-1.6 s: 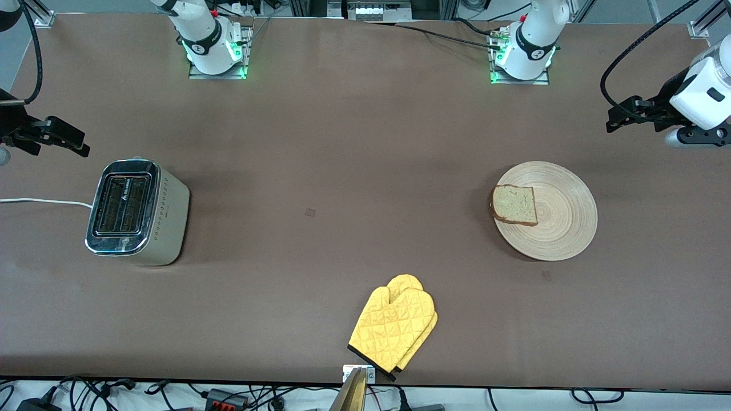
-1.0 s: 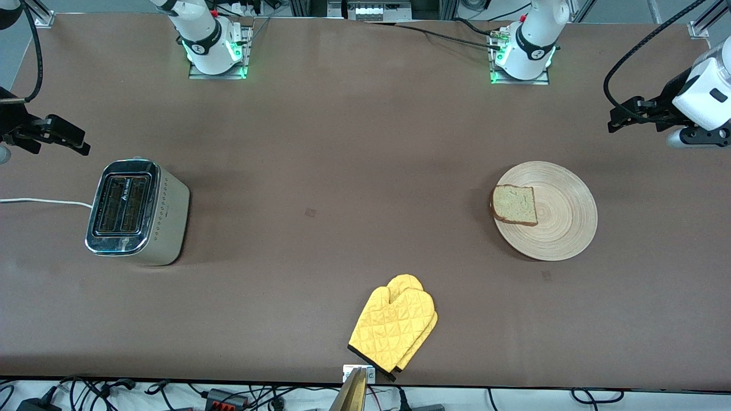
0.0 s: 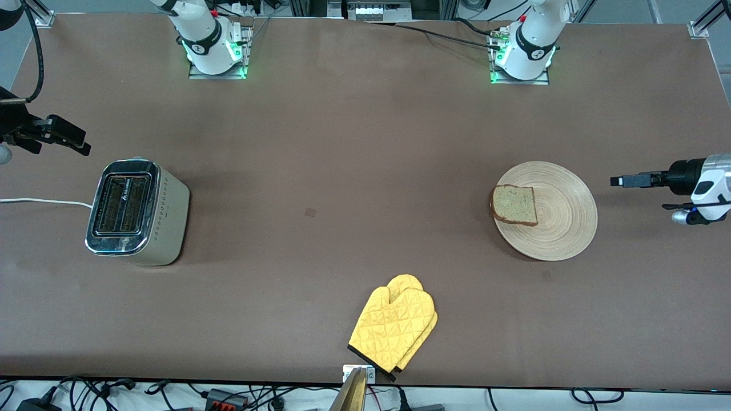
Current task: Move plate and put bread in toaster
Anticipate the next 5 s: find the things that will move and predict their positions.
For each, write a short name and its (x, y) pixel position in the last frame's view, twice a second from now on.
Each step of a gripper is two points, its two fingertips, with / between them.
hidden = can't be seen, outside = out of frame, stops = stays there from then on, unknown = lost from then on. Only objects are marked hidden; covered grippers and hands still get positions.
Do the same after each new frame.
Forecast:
round wooden plate: (545, 211) (545, 211) (545, 211) (543, 211) (540, 211) (528, 211) (499, 210) (440, 205) (385, 202) (348, 201) (334, 202)
slice of bread: (514, 204) (514, 204) (514, 204) (512, 205) (507, 206) (494, 206) (466, 204) (407, 197) (353, 193) (318, 195) (305, 196)
robot's left gripper: (612, 181)/(637, 179) (602, 192)/(619, 193) (588, 197)/(602, 198) (576, 198)/(588, 199) (572, 198)/(578, 199) (570, 194)/(571, 195) (537, 196)/(537, 196) (477, 197)/(477, 197) (424, 192)/(425, 193) (387, 192)/(389, 193) (369, 185)/(371, 186)

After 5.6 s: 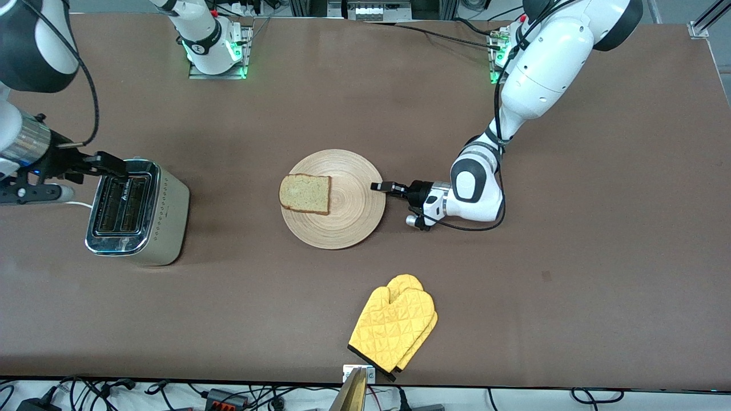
slice of bread: (306, 194) (306, 194) (306, 194) (306, 194) (306, 194) (306, 194) (306, 194) (306, 194) (309, 194) (310, 195) (280, 194)
robot's left gripper: (371, 186)/(373, 187) (384, 198)/(390, 201) (435, 200)/(438, 203) (519, 197)/(524, 200) (568, 186)/(585, 191) (603, 168)/(643, 173) (608, 163)/(651, 164) (602, 146)/(645, 146) (602, 147)/(645, 146) (603, 146)/(646, 144) (611, 142)/(655, 140)
robot's right gripper: (82, 179)/(124, 178) (104, 186)/(145, 183) (166, 196)/(202, 190) (212, 204)/(245, 196) (252, 207)/(281, 201) (266, 203)/(290, 199) (273, 200)/(296, 196) (276, 198)/(296, 195) (279, 197)/(293, 195) (286, 197)/(287, 197) (266, 188)/(268, 188)

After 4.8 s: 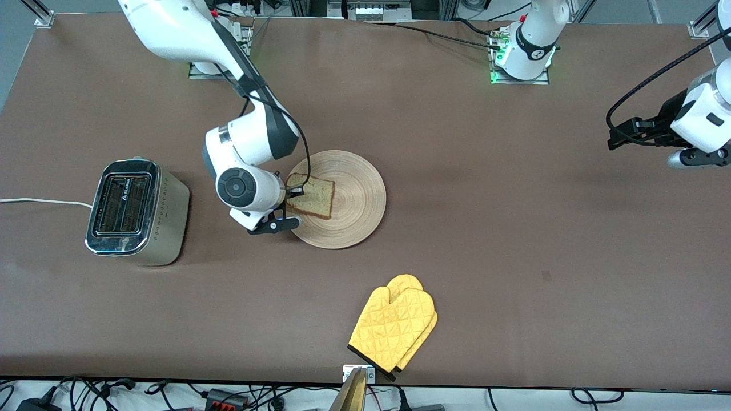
slice of bread: (310, 196) (244, 191) hidden hidden hidden hidden hidden hidden hidden hidden hidden
robot's right gripper: (284, 195)/(286, 195) (222, 178)/(224, 178) (139, 181)/(141, 181) (69, 181)/(72, 181) (72, 191)/(74, 190) (87, 189)/(89, 189) (94, 187)/(96, 187) (95, 183)/(97, 182) (98, 181)/(100, 181) (97, 184)/(99, 183) (98, 188)/(100, 187)

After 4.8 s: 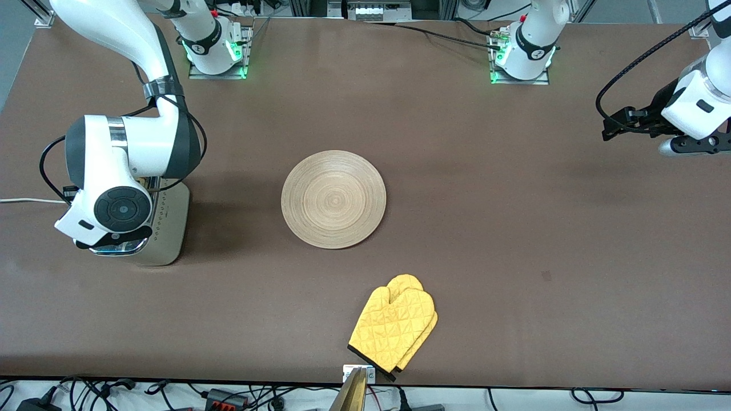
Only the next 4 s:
robot's right gripper: (98, 186)/(100, 186) (100, 191)/(102, 190) (96, 196)/(113, 195) (73, 202)/(122, 199) (74, 191)/(126, 189) (80, 192)/(130, 190) (38, 196)/(84, 198) (31, 191)/(76, 193) (48, 170)/(91, 172)

